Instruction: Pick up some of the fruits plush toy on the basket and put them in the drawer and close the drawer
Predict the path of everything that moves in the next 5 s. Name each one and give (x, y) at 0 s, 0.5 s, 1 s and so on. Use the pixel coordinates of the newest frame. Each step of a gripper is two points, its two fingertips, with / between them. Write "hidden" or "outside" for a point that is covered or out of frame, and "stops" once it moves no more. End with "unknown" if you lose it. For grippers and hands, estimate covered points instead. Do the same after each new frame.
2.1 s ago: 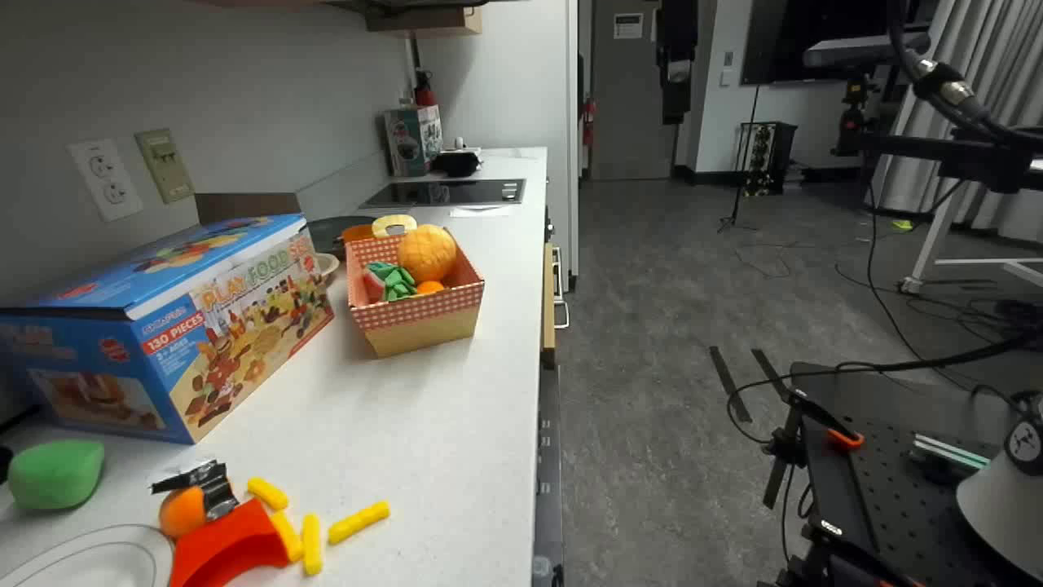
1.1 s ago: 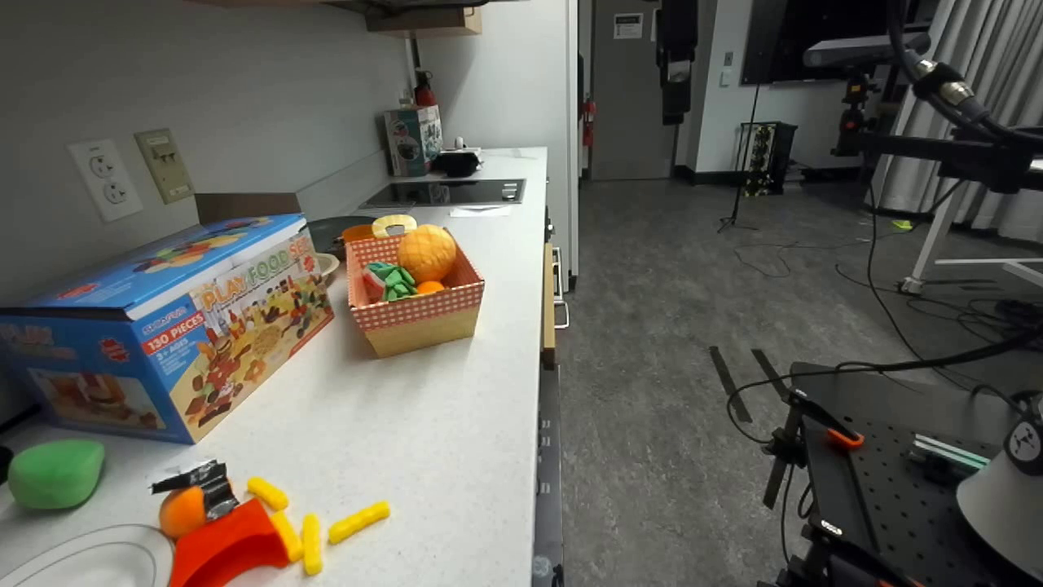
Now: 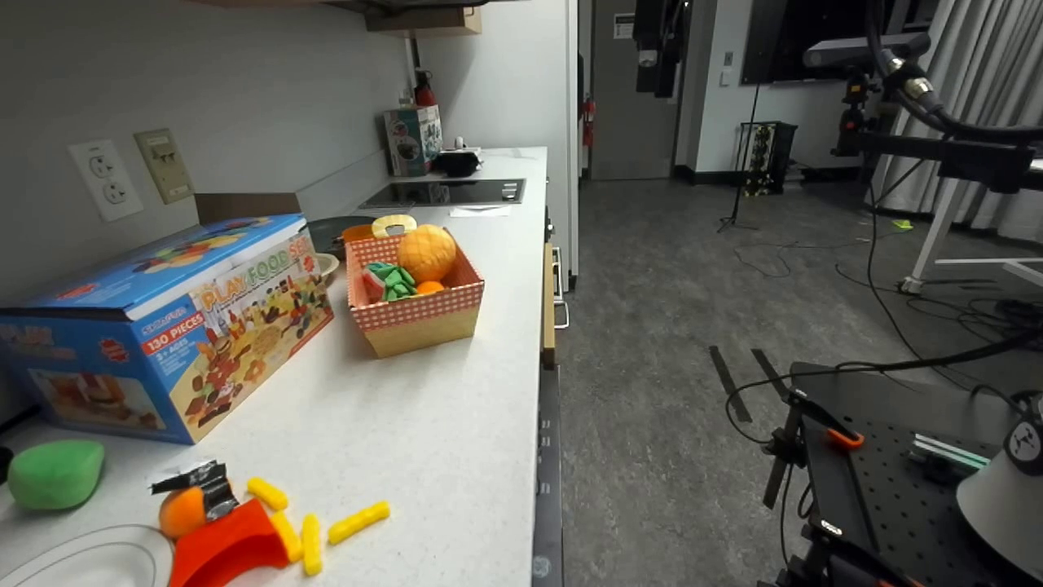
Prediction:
gripper: (664, 95)/(648, 91) (659, 104)/(639, 100) (638, 143)/(608, 134) (622, 186)/(590, 178) (623, 192)/(591, 185) (637, 235)/(605, 232) (641, 267)/(610, 266) (640, 267)/(608, 266) (639, 288)/(609, 289) (624, 296)/(595, 298) (617, 300)/(586, 299)

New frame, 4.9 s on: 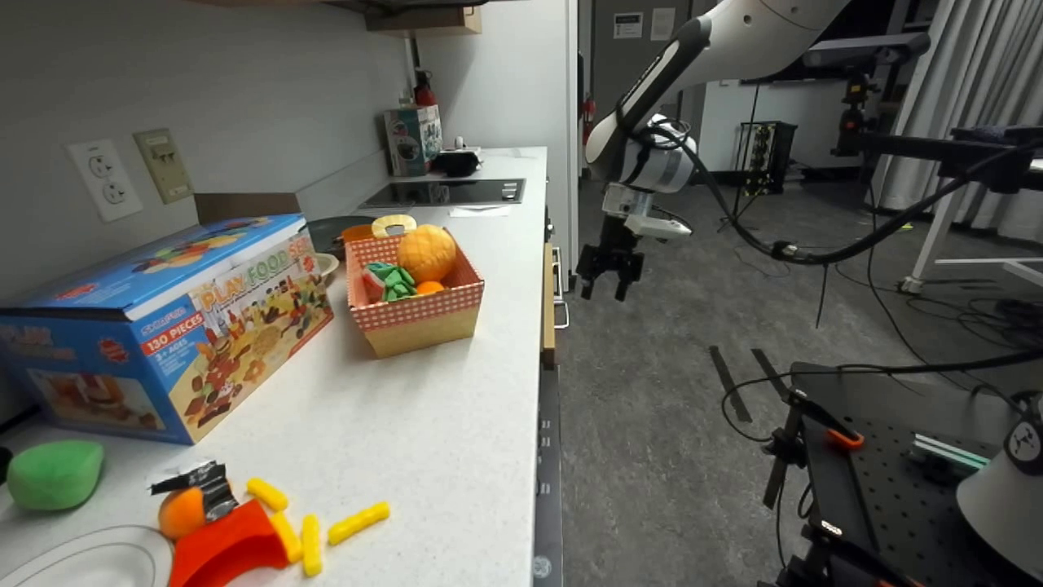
white drawer with wooden front: (479, 323) (479, 323) (479, 323) (482, 323) (486, 323) (506, 323) (551, 323) stops
gripper: (620, 299)/(589, 298) (603, 306)/(569, 300) (597, 308)/(563, 302) (599, 316)/(565, 310) (604, 315)/(570, 309) (624, 315)/(589, 309) (666, 313)/(630, 308) (672, 291)/(637, 283) (640, 244)/(607, 232) (617, 261)/(585, 253) (604, 260)/(576, 264)

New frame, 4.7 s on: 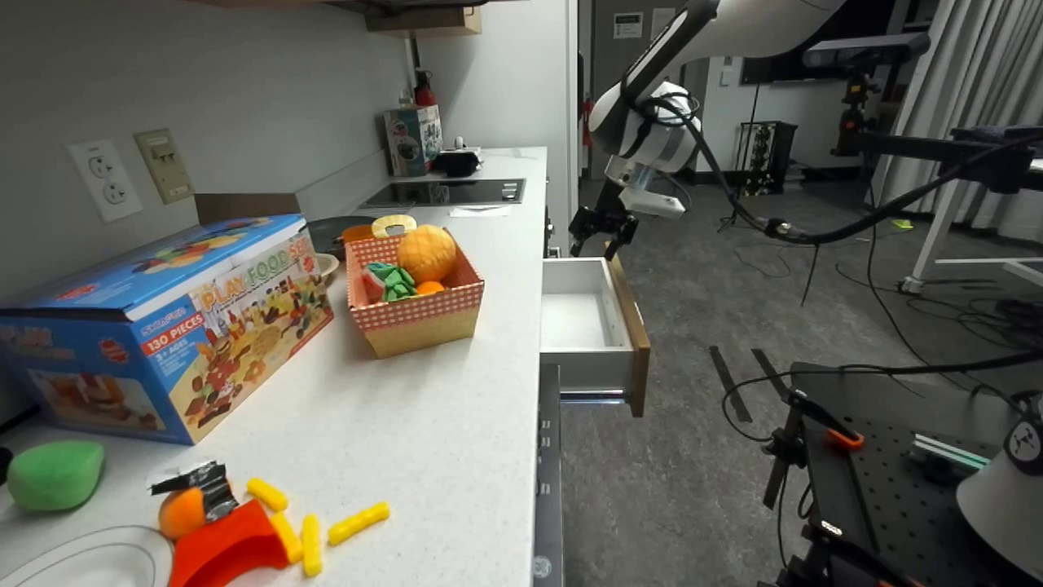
white drawer with wooden front: (557, 323) (557, 323) (563, 323) (569, 323) (584, 323) (621, 323) stops
gripper: (607, 258)/(576, 255) (606, 263)/(578, 269) (604, 268)/(579, 275) (608, 281)/(591, 295) (629, 272)/(615, 289) (668, 270)/(655, 290) (659, 261)/(647, 281) (612, 236)/(604, 258) (605, 226)/(599, 247) (566, 230)/(563, 253) (496, 205)/(494, 228)

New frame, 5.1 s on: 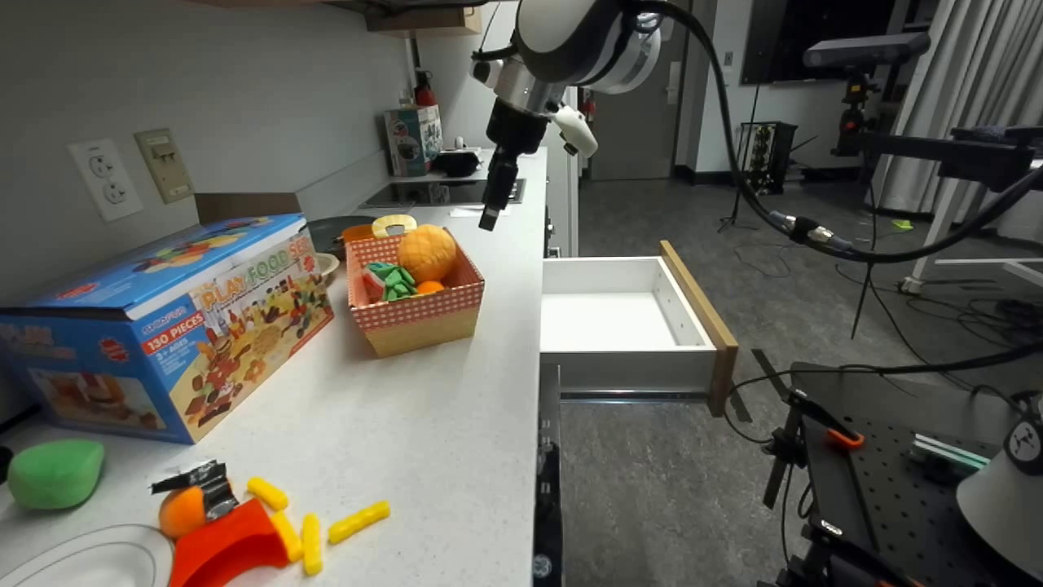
plush pineapple: (417, 261) (417, 261) (417, 261) (416, 241) (416, 222) (490, 213) (568, 229) (588, 267) (587, 296) (588, 316) (588, 320)
gripper: (489, 202)/(487, 226) (447, 211)/(444, 236) (431, 229)/(426, 256) (433, 248)/(430, 266) (416, 224)/(415, 231) (500, 182)/(499, 188) (579, 217)/(578, 223) (598, 238)/(597, 249) (579, 231)/(575, 253) (526, 227)/(518, 247) (469, 212)/(462, 233)

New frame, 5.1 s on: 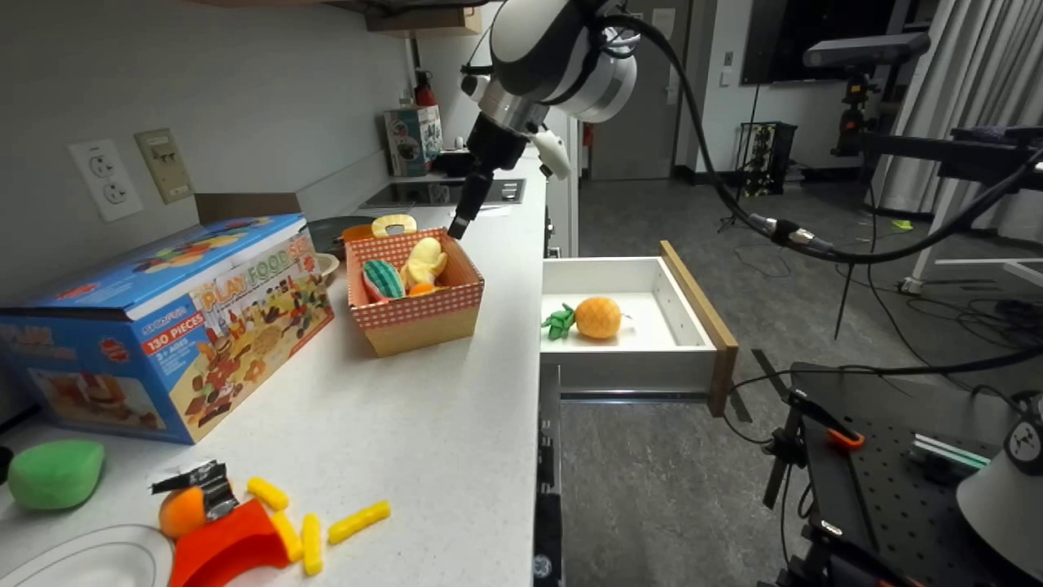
red checkered basket: (414, 293) (414, 293) (423, 292) (433, 290) (444, 288) (456, 284) (456, 284) (456, 284) (454, 285) (444, 286) (416, 288)
yellow plush banana: (424, 266) (424, 266) (429, 265) (434, 263) (442, 262) (455, 259) (453, 259) (453, 259) (452, 260) (446, 263) (434, 267)
plush watermelon slice: (381, 284) (381, 284) (388, 283) (396, 283) (405, 281) (419, 276) (419, 276) (419, 276) (414, 277) (408, 276) (398, 275)
small plush orange: (424, 295) (424, 295) (432, 294) (440, 293) (450, 291) (463, 287) (461, 287) (457, 288) (447, 285) (434, 284) (417, 284)
gripper: (462, 212)/(456, 233) (436, 236)/(433, 261) (442, 255)/(441, 281) (460, 254)/(458, 280) (475, 260)/(472, 285) (483, 261)/(481, 283) (473, 267)/(474, 287) (465, 276)/(468, 294) (463, 286)/(464, 294) (459, 289)/(459, 289) (433, 288)/(433, 288)

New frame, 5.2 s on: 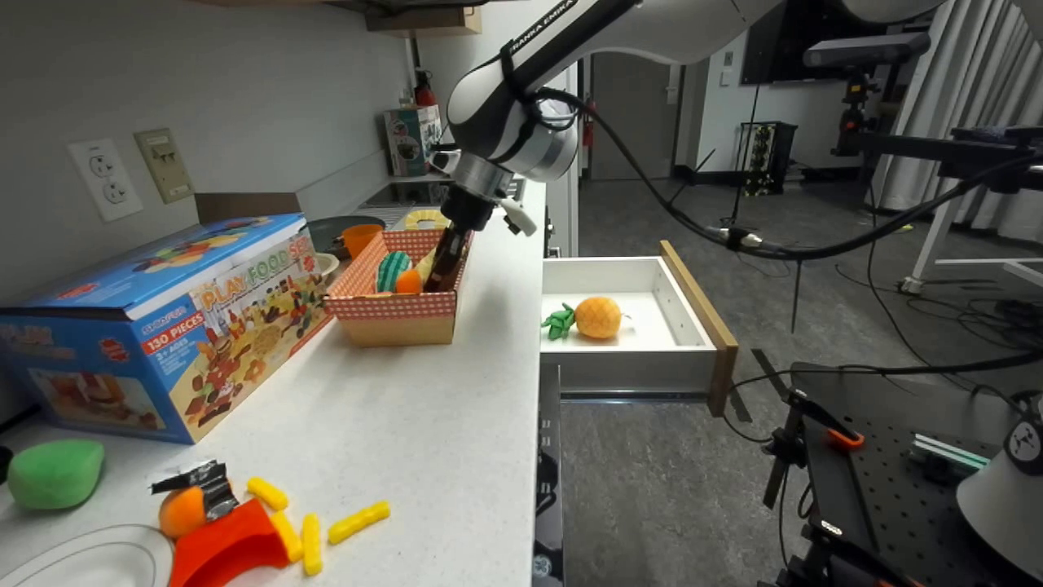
small plush orange: (409, 284) (403, 285) (395, 283) (387, 280) (382, 280) (398, 293) stops
gripper: (431, 289)/(431, 289) (425, 290)/(425, 290) (413, 289)/(413, 289) (390, 272)/(390, 273) (384, 235)/(385, 240) (398, 130)/(401, 149) (403, 140)/(407, 162) (421, 186)/(426, 210) (422, 207)/(426, 232) (429, 219)/(432, 242) (434, 220)/(436, 241)

